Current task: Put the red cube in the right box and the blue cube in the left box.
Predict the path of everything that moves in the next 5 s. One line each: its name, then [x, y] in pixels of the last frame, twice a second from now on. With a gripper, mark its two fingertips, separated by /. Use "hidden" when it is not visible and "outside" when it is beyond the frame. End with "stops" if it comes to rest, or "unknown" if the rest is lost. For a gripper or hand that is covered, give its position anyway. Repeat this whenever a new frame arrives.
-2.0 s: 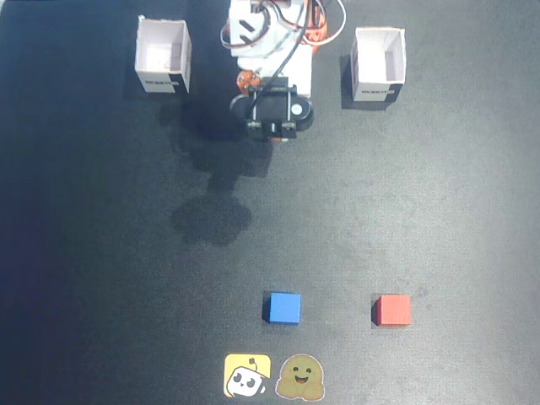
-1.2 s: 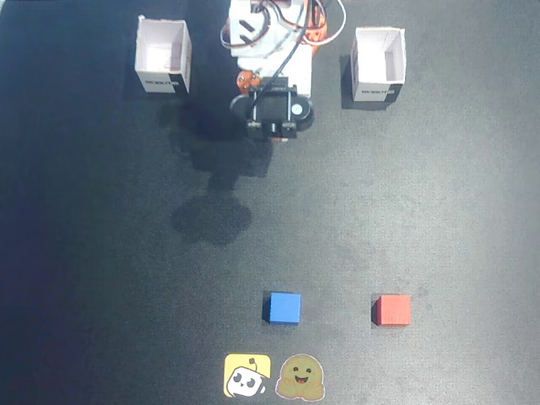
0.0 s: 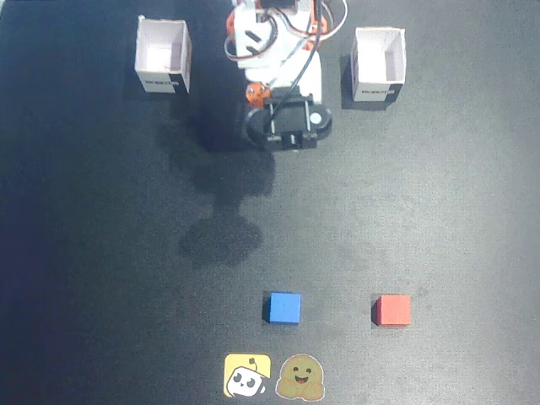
red cube: [393, 310] [393, 310] [393, 310] [393, 310] hidden [393, 310] [393, 310] [393, 310] [395, 310] [395, 305] [365, 284]
gripper: [289, 149]/[289, 149] [325, 193]/[322, 193] [353, 234]/[330, 237] [380, 264]/[349, 267] [403, 283]/[368, 286] [413, 299]/[375, 301] [417, 304]/[379, 306] [418, 308]/[379, 312] [421, 316]/[382, 321] [417, 319]/[392, 321] [389, 298]/[363, 300]

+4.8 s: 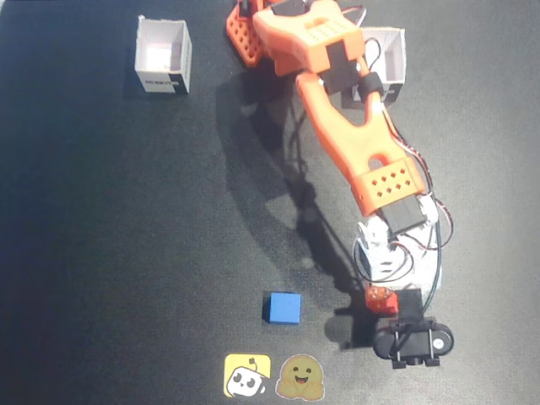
red cube: [394, 301] [333, 265] [268, 218] [207, 156] [172, 111] [153, 81] [156, 64] [158, 48] [161, 51] stops
gripper: [408, 307]/[383, 309] [359, 286]/[333, 288] [276, 232]/[249, 230] [223, 178]/[196, 173] [179, 134]/[156, 121] [154, 89]/[135, 71] [149, 64]/[136, 43] [156, 58]/[145, 37] [156, 58]/[142, 30] [154, 75]/[154, 75] [208, 131]/[208, 131]

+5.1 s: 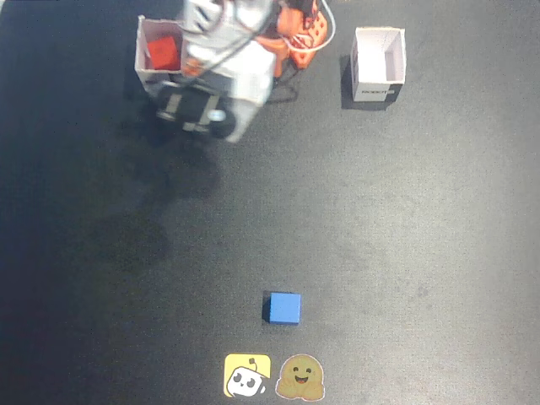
blue cube: [284, 308] [284, 308] [284, 308] [284, 308] [284, 308] hidden hidden [284, 308] [284, 308] [285, 304] [286, 284]
gripper: [231, 140]/[231, 140] [272, 151]/[271, 151] [277, 182]/[276, 182] [291, 231]/[283, 231] [292, 264]/[270, 264] [302, 289]/[276, 289] [304, 307]/[277, 308] [305, 321]/[278, 323] [304, 320]/[272, 322] [303, 317]/[273, 318] [302, 316]/[277, 317]

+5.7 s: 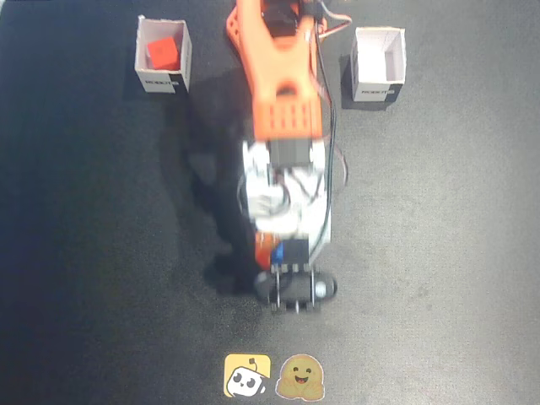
blue cube: [287, 256] [327, 202] [367, 148] [394, 102] [399, 72] [393, 65] [386, 58] [383, 57] [381, 60] stops
gripper: [299, 264]/[274, 265] [346, 194]/[320, 198] [395, 134]/[372, 145] [405, 101]/[385, 116] [408, 62]/[391, 79] [400, 39]/[384, 57] [397, 38]/[380, 55] [399, 38]/[380, 58] [396, 63]/[395, 64] [341, 115]/[341, 115] [280, 142]/[280, 142]

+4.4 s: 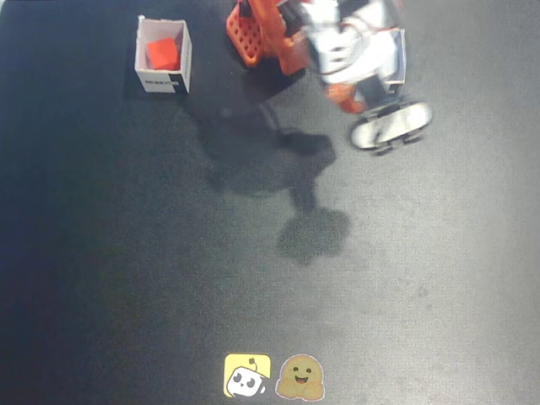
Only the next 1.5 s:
gripper: [357, 110]/[357, 110] [287, 139]/[287, 140] [272, 138]/[272, 138] [267, 139]/[267, 139]

